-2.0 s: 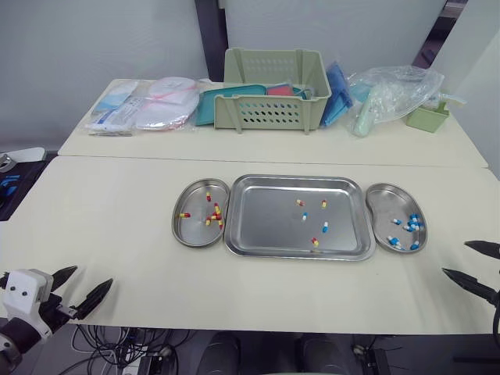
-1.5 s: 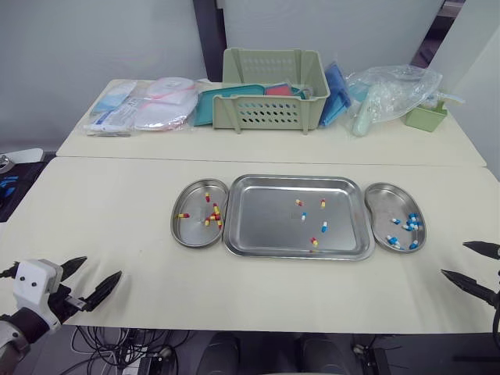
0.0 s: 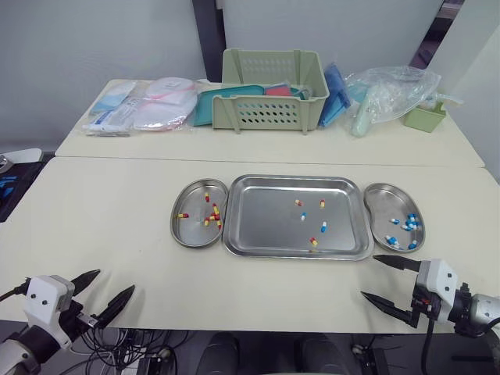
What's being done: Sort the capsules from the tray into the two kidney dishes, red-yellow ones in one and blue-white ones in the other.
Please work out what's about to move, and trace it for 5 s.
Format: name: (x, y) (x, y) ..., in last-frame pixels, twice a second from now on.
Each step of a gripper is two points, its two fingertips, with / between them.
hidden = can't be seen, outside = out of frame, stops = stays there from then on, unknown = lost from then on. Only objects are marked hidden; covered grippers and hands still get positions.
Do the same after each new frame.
red-yellow capsule: (314, 241) (314, 241) (314, 241) (314, 241) (314, 241) (314, 241) (314, 241) (314, 241) (314, 241) (305, 232) (295, 221)
left gripper: (101, 270)/(135, 285) (130, 251)/(162, 273) (162, 242)/(189, 267) (230, 223)/(248, 254) (286, 216)/(294, 243) (304, 215)/(302, 242) (318, 224)/(311, 249) (322, 229)/(315, 251) (322, 230)/(315, 251) (311, 224)/(305, 239) (297, 216)/(294, 225)
right gripper: (373, 256)/(360, 291) (368, 255)/(356, 291) (363, 240)/(349, 276) (361, 241)/(347, 276) (360, 247)/(345, 282) (359, 249)/(344, 285) (356, 248)/(341, 283) (354, 247)/(338, 280) (353, 246)/(336, 278) (352, 244)/(335, 277) (350, 243)/(335, 277)

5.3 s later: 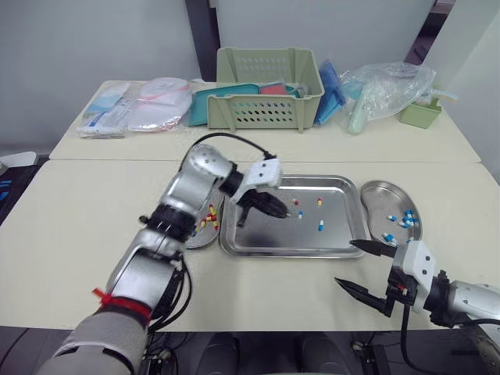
red-yellow capsule: (288, 214) (221, 203) (188, 205) (198, 217) stops
left gripper: (289, 212)/(287, 216) (222, 202)/(221, 205) (189, 204)/(189, 206) (172, 195)/(195, 205) (119, 207)/(152, 216) (63, 267)/(102, 270) (141, 257)/(168, 283) (200, 245)/(221, 278) (216, 238)/(236, 272) (222, 233)/(243, 267) (227, 228)/(249, 263)
right gripper: (349, 242)/(334, 277) (334, 241)/(322, 279) (320, 239)/(311, 278) (316, 238)/(307, 278) (351, 227)/(339, 263) (445, 241)/(423, 266) (460, 247)/(436, 271) (480, 260)/(451, 282) (393, 235)/(368, 262) (341, 220)/(321, 239) (308, 213)/(294, 223)

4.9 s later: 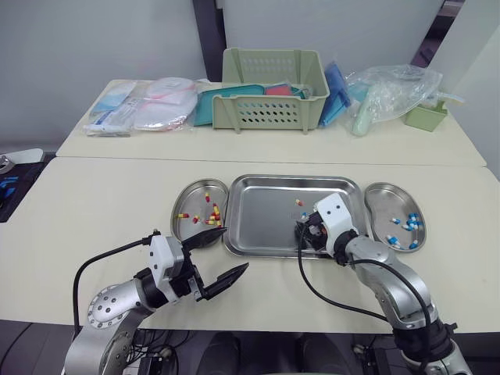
blue-white capsule: (303, 216) (300, 216) (298, 218) (337, 229) (394, 231) (397, 228) stops
left gripper: (227, 228)/(249, 263) (228, 228)/(250, 263) (229, 232)/(251, 267) (245, 249)/(258, 295) (252, 244)/(266, 290) (207, 224)/(230, 258) (165, 212)/(196, 236) (137, 233)/(169, 253) (108, 254)/(143, 271) (123, 246)/(154, 267) (198, 207)/(223, 235)
right gripper: (311, 213)/(296, 223) (303, 214)/(296, 219) (300, 216)/(297, 220) (338, 227)/(337, 232) (394, 230)/(392, 234) (409, 231)/(395, 248) (419, 232)/(394, 260) (404, 238)/(381, 268) (389, 244)/(369, 275) (374, 245)/(355, 277) (366, 245)/(346, 275)

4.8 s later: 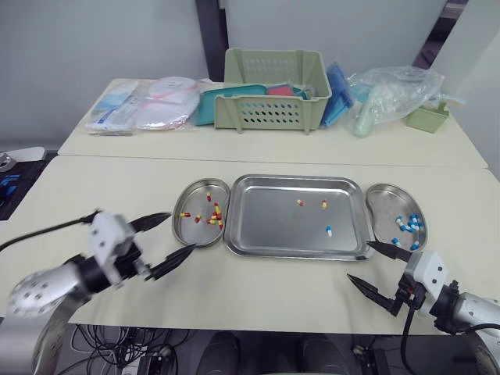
red-yellow capsule: (196, 219) hidden hidden (196, 219) (196, 219) (196, 219) (199, 221) (202, 224) stops
red-yellow capsule: (298, 202) (298, 202) (298, 202) (298, 202) hidden hidden hidden hidden hidden hidden (179, 224)
left gripper: (171, 214)/(196, 245) (239, 197)/(263, 221) (284, 189)/(307, 206) (295, 192)/(318, 205) (298, 189)/(311, 197) (300, 186)/(303, 189) (249, 193)/(257, 197) (198, 199)/(212, 204) (152, 216)/(173, 222) (106, 236)/(136, 243) (66, 255)/(104, 264)
right gripper: (366, 243)/(347, 273) (365, 247)/(344, 276) (364, 250)/(341, 278) (363, 252)/(338, 278) (363, 249)/(337, 275) (362, 247)/(337, 273) (339, 245)/(320, 278) (315, 243)/(303, 283) (349, 241)/(334, 277) (398, 239)/(378, 269) (448, 240)/(423, 262)

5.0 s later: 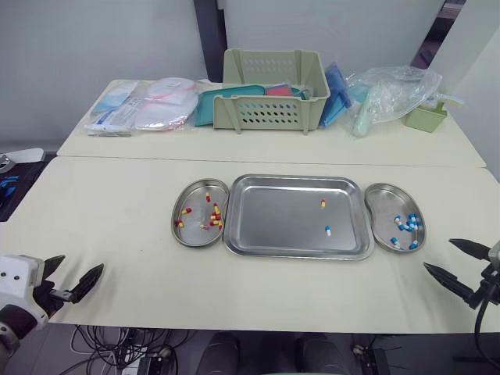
blue-white capsule: (327, 230) (327, 230) (327, 230) (327, 230) (327, 230) (327, 230) (327, 230) (327, 230) (340, 225) (405, 227) (402, 230)
left gripper: (66, 255)/(104, 264) (117, 254)/(147, 274) (168, 252)/(191, 284) (210, 251)/(227, 292) (214, 253)/(231, 295) (219, 256)/(236, 298) (225, 255)/(242, 296) (224, 254)/(242, 295) (229, 255)/(245, 298) (243, 255)/(254, 304) (237, 240)/(253, 284)
right gripper: (448, 240)/(423, 262) (455, 250)/(429, 273) (461, 261)/(435, 284) (457, 265)/(431, 287) (408, 245)/(384, 263) (359, 225)/(337, 239) (334, 221)/(316, 236) (328, 227)/(324, 233) (341, 223)/(338, 227) (405, 225)/(402, 229) (429, 212)/(398, 225)

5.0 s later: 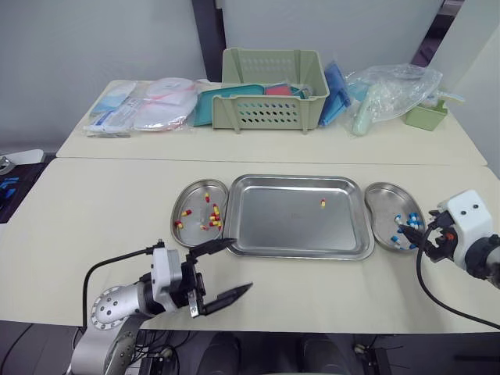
red-yellow capsule: (323, 203) (323, 203) (323, 203) (323, 203) (323, 203) (323, 203) (323, 203) (323, 203) (323, 203) (320, 200) (296, 190)
left gripper: (237, 240)/(253, 284) (112, 226)/(148, 240) (90, 252)/(127, 263) (74, 273)/(111, 282) (109, 257)/(144, 270) (238, 194)/(265, 216) (297, 187)/(326, 203) (315, 195)/(337, 205) (321, 200)/(328, 204) (319, 199)/(322, 202) (295, 188)/(297, 193)
right gripper: (429, 212)/(398, 225) (423, 241)/(401, 263) (421, 248)/(399, 274) (412, 251)/(390, 281) (380, 248)/(358, 277) (380, 258)/(357, 286) (380, 251)/(355, 279) (381, 253)/(355, 279) (381, 254)/(355, 279) (380, 251)/(353, 276) (377, 245)/(350, 273)

